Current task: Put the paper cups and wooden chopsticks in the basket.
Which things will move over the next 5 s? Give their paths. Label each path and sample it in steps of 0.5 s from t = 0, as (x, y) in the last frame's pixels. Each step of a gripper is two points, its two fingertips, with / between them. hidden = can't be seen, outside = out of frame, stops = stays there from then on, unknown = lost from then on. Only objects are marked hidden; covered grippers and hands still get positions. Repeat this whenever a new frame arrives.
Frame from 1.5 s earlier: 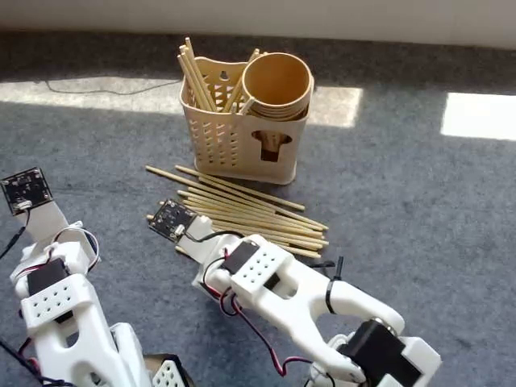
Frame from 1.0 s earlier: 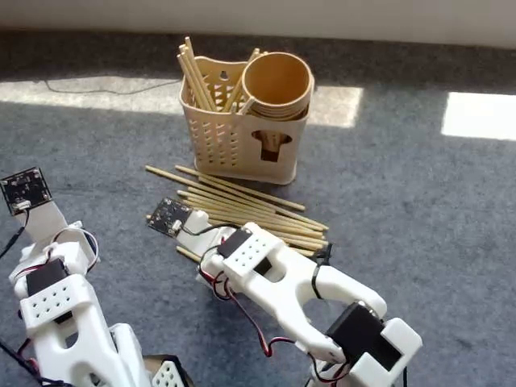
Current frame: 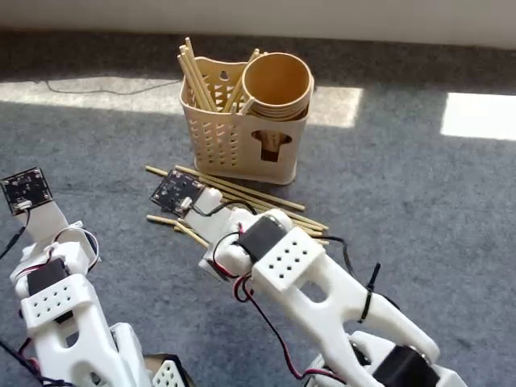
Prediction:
wooden chopstick: (237, 267) (223, 209) (208, 150) (214, 97) (223, 59) (227, 81) (231, 103) (227, 124) stops
right gripper: (224, 261)/(229, 256) (213, 197)/(219, 193) (201, 133)/(209, 131) (210, 73)/(219, 72) (221, 30)/(231, 29) (215, 50)/(230, 43) (210, 69)/(229, 56) (221, 80)/(232, 74) (235, 142)/(244, 138) (237, 210)/(249, 199) (235, 228)/(247, 215)

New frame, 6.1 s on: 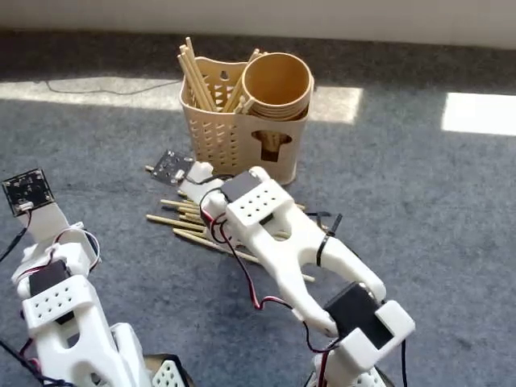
wooden chopstick: (244, 255) (244, 255) (244, 255) (243, 257) (239, 254) (226, 216) (210, 160) (212, 85) (216, 41) (211, 62) (208, 98)
wooden chopstick: (250, 235) (250, 235) (250, 235) (237, 250) (235, 248) (224, 210) (209, 153) (212, 79) (217, 38) (219, 69) (226, 121)
right gripper: (228, 242)/(238, 226) (229, 248)/(239, 228) (230, 255)/(240, 231) (231, 255)/(235, 247) (228, 252)/(233, 244) (218, 214)/(226, 208) (198, 152)/(210, 145) (200, 71)/(216, 66) (204, 25)/(221, 23) (205, 34)/(225, 27) (225, 75)/(251, 63)

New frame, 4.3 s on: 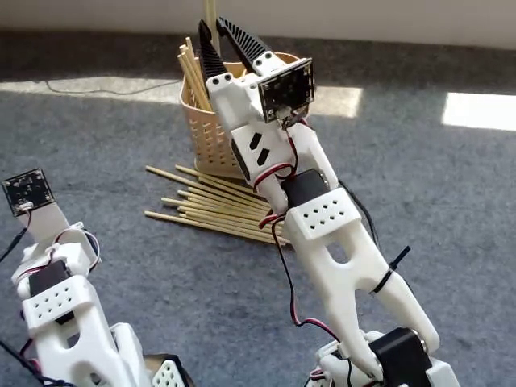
wooden chopstick: (214, 37) (208, 98) stops
wooden chopstick: (215, 34) (226, 121) stops
left gripper: (63, 256)/(81, 250) (63, 256)/(81, 250) (63, 256)/(81, 250) (63, 256)/(81, 250) (63, 256)/(81, 250) (63, 252)/(81, 246) (61, 226)/(80, 222) (131, 202)/(148, 212) (211, 213)/(218, 232) (242, 220)/(246, 240) (253, 224)/(255, 241)
right gripper: (202, 20)/(218, 18) (210, 54)/(237, 41) (247, 106)/(272, 95) (284, 159)/(308, 149) (324, 198)/(346, 195) (353, 231)/(372, 238) (360, 264)/(377, 273) stops

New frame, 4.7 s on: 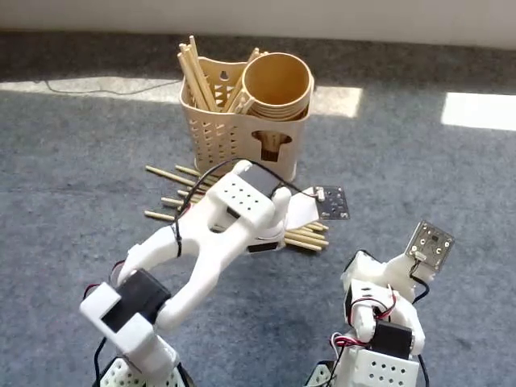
wooden chopstick: (215, 228) (215, 225) (214, 224) (212, 224) (212, 224) (212, 224) (212, 224) (212, 224) (213, 225) (226, 253) hidden
left gripper: (254, 223)/(256, 243) (253, 225)/(255, 239) (252, 226)/(254, 236) (255, 224)/(257, 234) (257, 216)/(261, 232) (262, 226)/(265, 240) (259, 225)/(262, 239) (258, 223)/(261, 237) (258, 227)/(260, 235) (269, 243)/(270, 248) (244, 153)/(247, 157)

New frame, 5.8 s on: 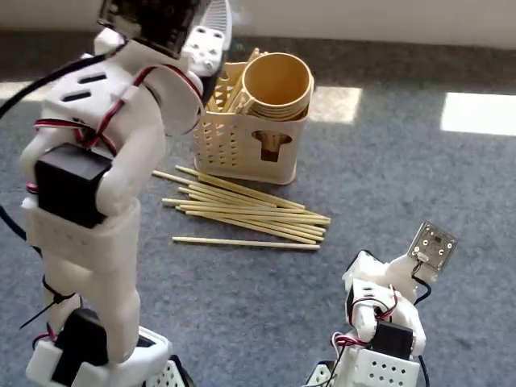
wooden chopstick: hidden (202, 81) (213, 99) (225, 118) stops
wooden chopstick: (246, 243) (246, 243) (246, 243) (246, 243) (246, 243) (246, 243) (246, 243) (245, 242) (235, 243) (218, 233) (206, 214)
wooden chopstick: (246, 225) (246, 225) (246, 225) (246, 225) (246, 225) (246, 225) (246, 225) (246, 225) (240, 227) (235, 228) (235, 228)
left gripper: (203, 10)/(210, 12) (192, 18)/(198, 20) (184, 41)/(200, 44) (187, 81)/(210, 89) (227, 151)/(242, 168) (253, 202)/(261, 222) (262, 229)/(267, 248) (263, 237)/(266, 249) (261, 235)/(263, 241) (255, 216)/(257, 221) (231, 156)/(234, 161)

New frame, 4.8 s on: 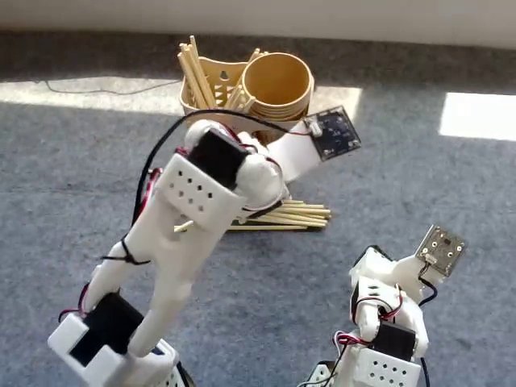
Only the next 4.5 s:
wooden chopstick: (206, 214) hidden hidden hidden (227, 113) hidden hidden (227, 113) stops
left gripper: (246, 192)/(248, 198) (210, 103)/(215, 107) (197, 10)/(203, 12) (190, 30)/(203, 34) (183, 51)/(203, 55) (194, 84)/(215, 90) (226, 137)/(241, 150) (263, 202)/(268, 222) (252, 214)/(256, 233) (256, 219)/(258, 231)

